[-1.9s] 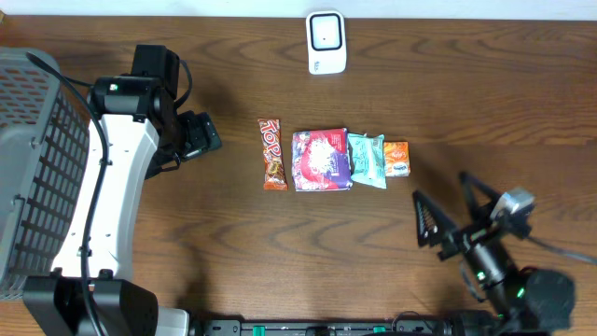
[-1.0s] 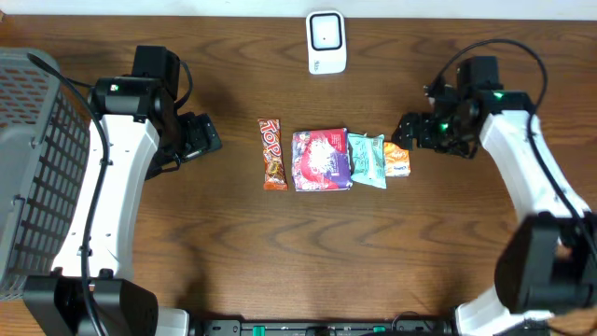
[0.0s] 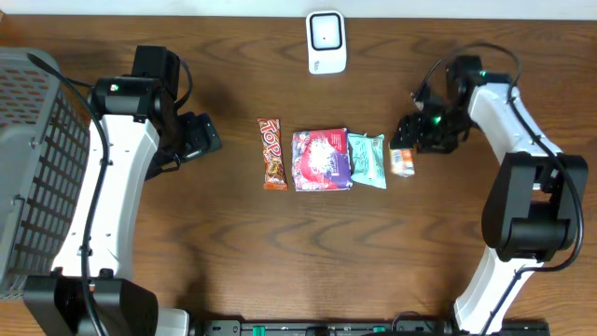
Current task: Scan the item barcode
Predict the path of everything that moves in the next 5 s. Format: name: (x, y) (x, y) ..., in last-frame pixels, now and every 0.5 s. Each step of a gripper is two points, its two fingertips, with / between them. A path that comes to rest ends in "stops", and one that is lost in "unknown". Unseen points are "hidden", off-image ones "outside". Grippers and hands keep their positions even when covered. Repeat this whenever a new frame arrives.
small orange packet: (402, 160) (396, 160) (396, 160) (372, 148) (356, 146) (355, 35) hidden hidden (347, 11) (349, 10) hidden
robot's right gripper: (392, 147)/(416, 151) (403, 138)/(429, 141) (390, 160)/(407, 163) (373, 150)/(373, 150) (356, 149)/(356, 149) (363, 44)/(363, 44) (346, 21)/(346, 21) (330, 30)/(330, 30) (347, 21)/(347, 21) (355, 25)/(355, 25) (484, 59)/(484, 59)

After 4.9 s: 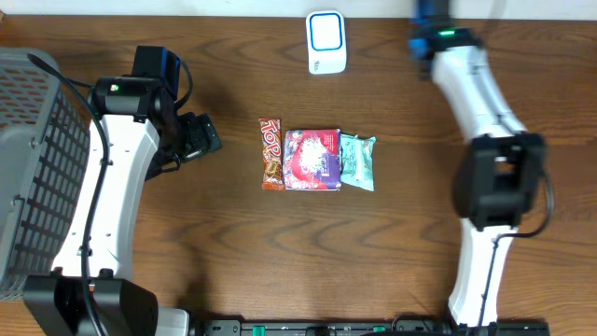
small orange packet: hidden (533, 105) (555, 110) stops
teal wipes packet: (356, 161) (356, 161) (356, 161) (356, 161) (356, 161) (358, 162) (368, 164) (378, 166) (382, 168) (383, 169) (380, 165)
robot's right gripper: (440, 46)/(440, 46) (533, 84)/(569, 96) (466, 83)/(501, 100) (373, 137)/(410, 141) (367, 163)/(395, 163) (383, 147)/(411, 147) (358, 156)/(366, 156) (392, 153)/(408, 151) (369, 160)/(388, 158) (371, 168)/(388, 166) (383, 169)/(383, 169)

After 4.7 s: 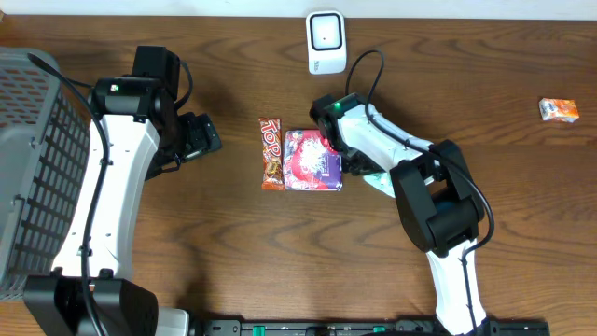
small orange packet: (559, 110) (559, 110) (559, 110) (559, 110) (559, 110) (559, 110) (559, 110) (559, 110) (559, 110) (562, 111) (571, 113)
teal wipes packet: (383, 169) (378, 162) (372, 155) (373, 153) (375, 143) (360, 92) (346, 42) (334, 30) (402, 52) (531, 114) (545, 120)
robot's right gripper: (378, 170)/(390, 169) (357, 155)/(357, 155) (356, 153)/(357, 153) (391, 147)/(405, 155) (375, 151)/(396, 156) (365, 150)/(365, 150) (340, 44)/(340, 44) (323, 35)/(323, 35) (410, 55)/(411, 55) (538, 87)/(563, 108) (460, 87)/(484, 107)

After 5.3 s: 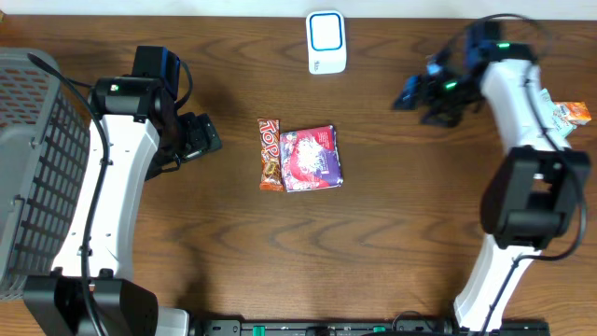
red and purple square pack: (311, 159) (311, 159) (317, 161) (319, 162) (319, 164) (329, 160) (367, 140) (367, 128) (349, 151) (345, 159) (345, 159)
robot's right gripper: (390, 110)/(416, 122) (326, 147)/(351, 150) (330, 160)/(330, 160) (375, 132)/(376, 132) (327, 162)/(350, 159) (340, 164)/(340, 164) (398, 133)/(398, 133) (392, 138)/(393, 138) (322, 156)/(353, 147) (322, 141)/(353, 130) (311, 146)/(341, 134)

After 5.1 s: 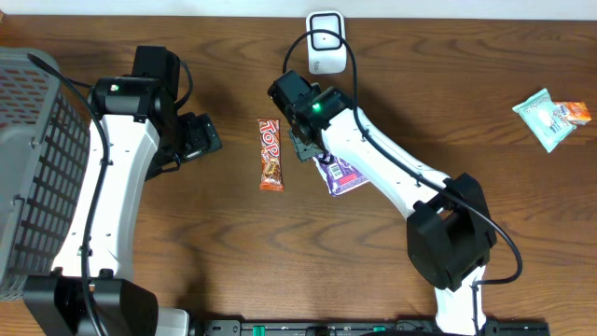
red and purple square pack: (345, 159) (345, 159) (347, 157) (351, 155) (386, 134) (382, 135) (353, 150) (346, 154) (345, 153) (343, 119) (342, 31)
robot's right gripper: (311, 145)/(342, 133) (342, 130)/(373, 126) (354, 149)/(377, 149) (361, 157)/(361, 157) (424, 123)/(424, 123) (388, 145)/(394, 143) (330, 131)/(366, 120) (356, 150)/(391, 147) (350, 167)/(360, 167) (348, 144)/(349, 144) (343, 41)/(344, 41)

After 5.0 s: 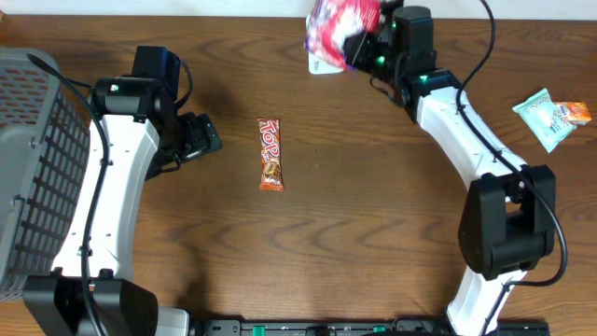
red and purple square pack: (342, 31) (333, 31) (350, 42) (480, 73) (533, 108) stops
red-orange candy bar: (271, 155) (271, 155) (271, 155) (271, 155) (271, 155) (271, 155) (271, 155) (271, 155) (271, 155) (275, 154) (300, 137)
robot's right gripper: (343, 41)/(344, 41) (333, 48)/(334, 48) (357, 57)/(358, 57) (509, 85)/(520, 91) (508, 92)/(543, 115) (430, 73)/(453, 86) (307, 119)/(327, 120) (269, 148)/(293, 147) (265, 159)/(289, 157) (278, 166)/(278, 166) (299, 149)/(299, 149)

